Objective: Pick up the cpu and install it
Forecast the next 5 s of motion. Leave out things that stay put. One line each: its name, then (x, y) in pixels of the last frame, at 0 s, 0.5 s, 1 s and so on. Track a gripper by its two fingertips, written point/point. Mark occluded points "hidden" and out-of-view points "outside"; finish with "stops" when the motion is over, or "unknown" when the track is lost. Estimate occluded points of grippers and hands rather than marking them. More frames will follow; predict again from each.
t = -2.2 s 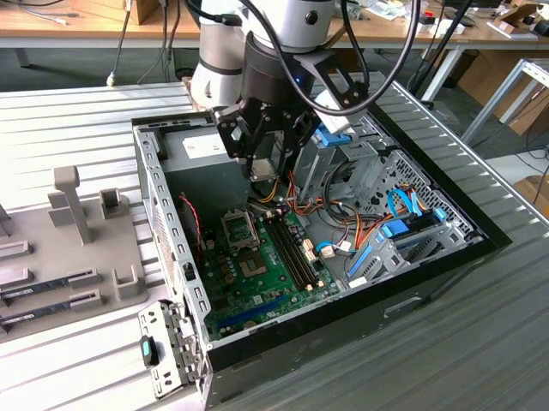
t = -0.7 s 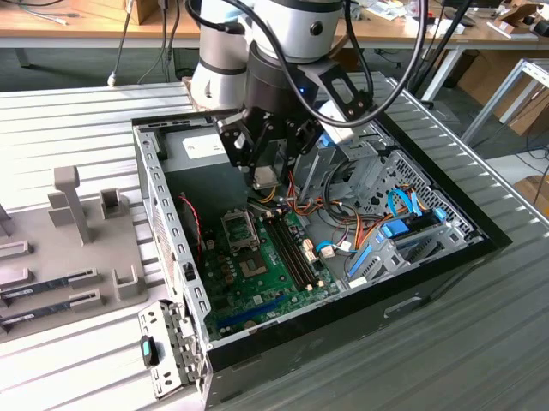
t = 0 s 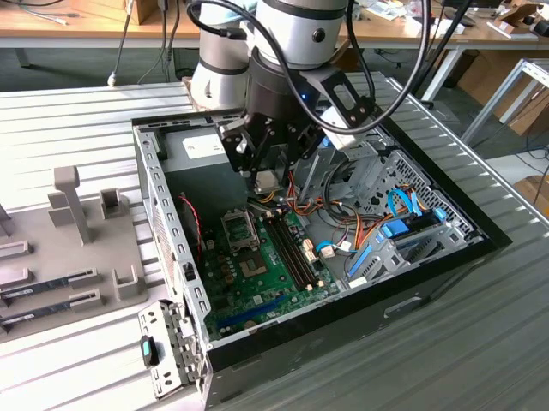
square silver CPU chip: (268, 182) (269, 184) (270, 187) (271, 190) (272, 192) (273, 195) (274, 197) (275, 200) (276, 202) (277, 205) (278, 207)
gripper: (278, 181)/(252, 186) (279, 184)/(253, 189) (280, 187)/(254, 192) (281, 189)/(255, 195) (282, 192)/(256, 198) (283, 195)/(257, 200) (284, 197)/(258, 202) (285, 199)/(259, 205) (286, 201)/(260, 207) (287, 204)/(261, 209) (288, 206)/(262, 212)

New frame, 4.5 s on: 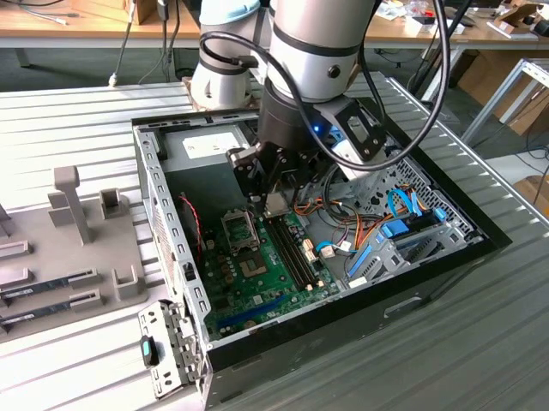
square silver CPU chip: (277, 205) (278, 207) (279, 209) (280, 212) (282, 215) (282, 217) (282, 219) stops
gripper: (287, 204)/(261, 209) (288, 206)/(262, 212) (289, 208)/(263, 214) (290, 211)/(264, 217) (292, 214)/(266, 220) (294, 215)/(268, 221) (293, 217)/(268, 224) stops

